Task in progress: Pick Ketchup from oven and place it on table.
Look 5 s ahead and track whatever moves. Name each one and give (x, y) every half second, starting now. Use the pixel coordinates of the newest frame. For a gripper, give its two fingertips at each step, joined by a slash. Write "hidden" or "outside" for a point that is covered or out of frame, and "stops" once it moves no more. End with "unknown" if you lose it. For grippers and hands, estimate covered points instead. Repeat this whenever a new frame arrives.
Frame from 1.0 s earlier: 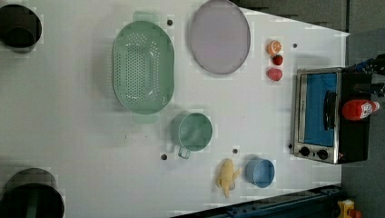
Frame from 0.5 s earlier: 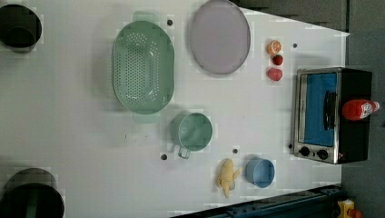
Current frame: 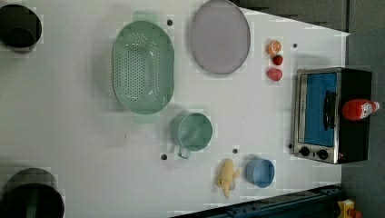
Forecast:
red ketchup bottle: (359, 110) (359, 110) (359, 110) (360, 108) (361, 107) (368, 106) (377, 103) (358, 78) (321, 71) (280, 92) (265, 103)
black robot gripper: outside outside (379, 97)/(380, 122) (373, 97)/(373, 121) (366, 96)/(366, 119) outside outside outside (309, 83)/(301, 77) (271, 101)/(262, 98) (257, 109)/(249, 107)

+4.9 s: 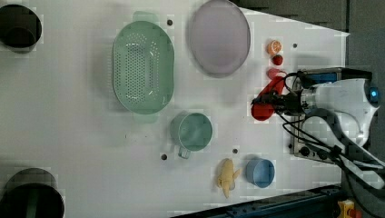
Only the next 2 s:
red ketchup bottle: (268, 98) (256, 119) (251, 113) stops
black robot gripper: (260, 105)/(252, 102) (250, 123)/(242, 121) (286, 109)/(271, 94) (376, 103)/(367, 75) outside

